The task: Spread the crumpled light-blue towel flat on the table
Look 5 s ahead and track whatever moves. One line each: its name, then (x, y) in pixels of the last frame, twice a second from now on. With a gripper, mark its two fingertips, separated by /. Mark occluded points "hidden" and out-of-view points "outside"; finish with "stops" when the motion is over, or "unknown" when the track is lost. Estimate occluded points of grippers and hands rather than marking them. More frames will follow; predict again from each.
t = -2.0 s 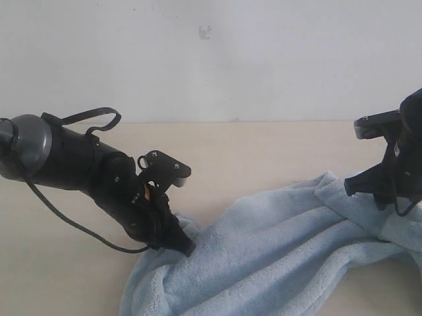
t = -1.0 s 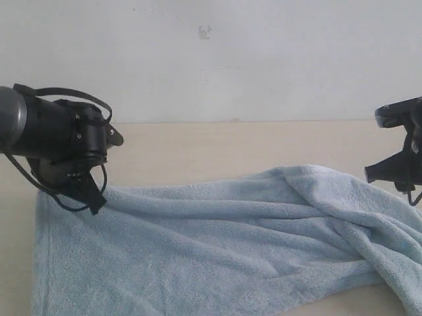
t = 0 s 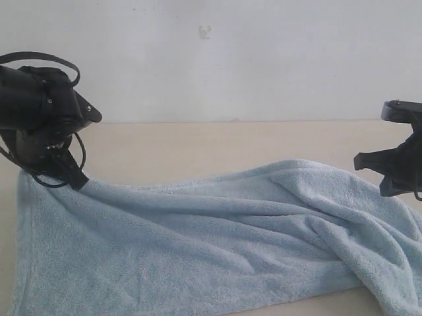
light-blue towel: (212, 244) (214, 244) (214, 244) (214, 244) (217, 246) (224, 249) stops
robot's left gripper: (33, 165)/(36, 168) (22, 170)/(63, 192) (102, 258)/(124, 273) (96, 281)/(97, 283) outside (71, 288)/(73, 289) (76, 300)/(79, 299) (62, 298)/(64, 300) (30, 309)/(32, 311) (60, 308)/(62, 310) outside
robot's right gripper: (382, 192)/(383, 192) (381, 195)/(382, 195) (390, 233)/(391, 233) outside outside outside outside (365, 235)/(366, 235) (382, 245)/(383, 245) (377, 237)/(378, 237) (378, 237)/(379, 236)

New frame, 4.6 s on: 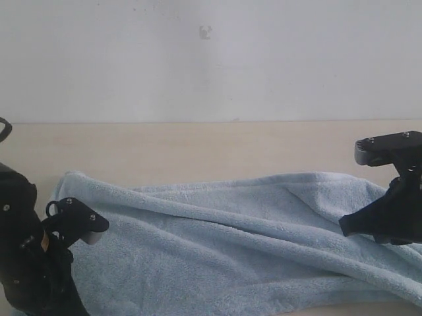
light-blue towel: (224, 249) (224, 249) (224, 249) (223, 251) (223, 253) (223, 254) (221, 259) (221, 260) (221, 260) (219, 261) (216, 262)
robot's left gripper: (60, 315)/outside outside (52, 302)/(54, 304) outside outside outside outside outside (104, 301)/(106, 302) (120, 281)/(122, 282) (122, 279)/(124, 280)
robot's right gripper: (376, 236)/(377, 236) (378, 237)/(379, 236) (372, 236)/(373, 236) (371, 238)/(373, 238) (373, 241)/(374, 241) (371, 237)/(372, 237) (371, 237)/(372, 237) (367, 218)/(368, 218) (355, 226)/(355, 226) (327, 254)/(328, 255) (296, 291)/(297, 291)

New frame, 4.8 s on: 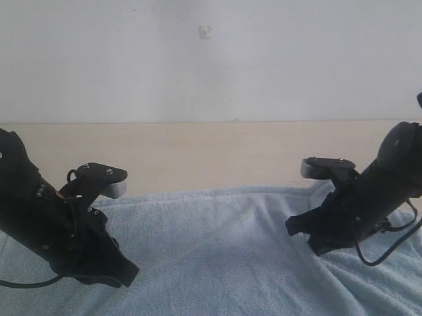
light-blue towel: (218, 261) (214, 263) (211, 264) (212, 264) (221, 261) (225, 259) (219, 256) (211, 253) (223, 253) (244, 254) (244, 254)
robot's left gripper: (121, 281)/(123, 282) (124, 279)/(126, 280) (127, 279)/(129, 280) (127, 279)/(130, 280) (128, 279)/(130, 280) (121, 262)/(123, 263) (89, 230)/(91, 231) (11, 240)/(13, 240) (85, 218)/(87, 218) (163, 213)/(164, 213) (129, 233)/(130, 234)
robot's right gripper: (311, 263)/(311, 263) (299, 265)/(299, 265) (367, 187)/(368, 187) (350, 240)/(351, 240) (404, 227)/(405, 227) outside (364, 157)/(364, 157) (397, 172)/(397, 172) (407, 196)/(408, 197) (391, 208)/(412, 215) (358, 209)/(368, 212)

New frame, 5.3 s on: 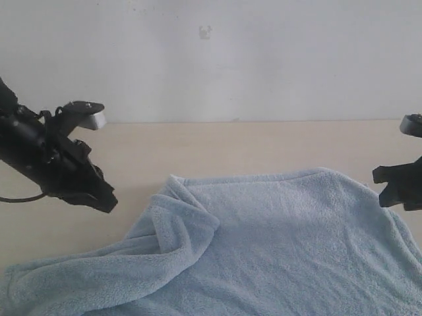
light-blue towel: (244, 254) (244, 254) (244, 254) (242, 254) (240, 254) (239, 254) (239, 254) (230, 250) (235, 157) (219, 152) (212, 255)
robot's left gripper: (112, 209)/(113, 209) (15, 257)/(49, 276) (26, 263)/(60, 281) (25, 280)/(38, 285) (22, 243)/(25, 244) outside outside outside outside outside outside
robot's right gripper: (379, 203)/(402, 207) (407, 255)/outside (409, 291)/outside (419, 301)/outside outside outside outside (411, 271)/(412, 271) outside outside outside

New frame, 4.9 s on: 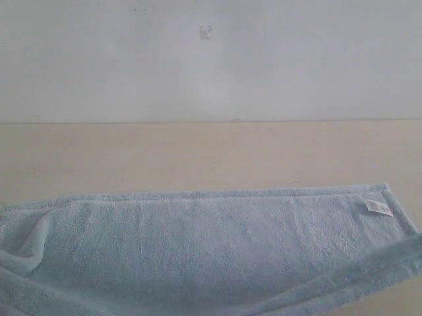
light-blue towel: (211, 254) (214, 257) (214, 257) (214, 257) (212, 256) (210, 252) (208, 247) (212, 243) (214, 239) stops
robot's left gripper: outside outside outside (11, 228)/(14, 228) (15, 234)/(18, 234) (31, 207)/(33, 208) (40, 189)/(42, 190) (83, 179)/(85, 179) (65, 149)/(67, 149) outside outside
robot's right gripper: outside outside outside (387, 198)/(388, 198) (377, 202)/(378, 203) (381, 195)/(382, 195) (377, 169)/(378, 169) (383, 193)/(383, 193) (389, 158)/(389, 158) outside outside

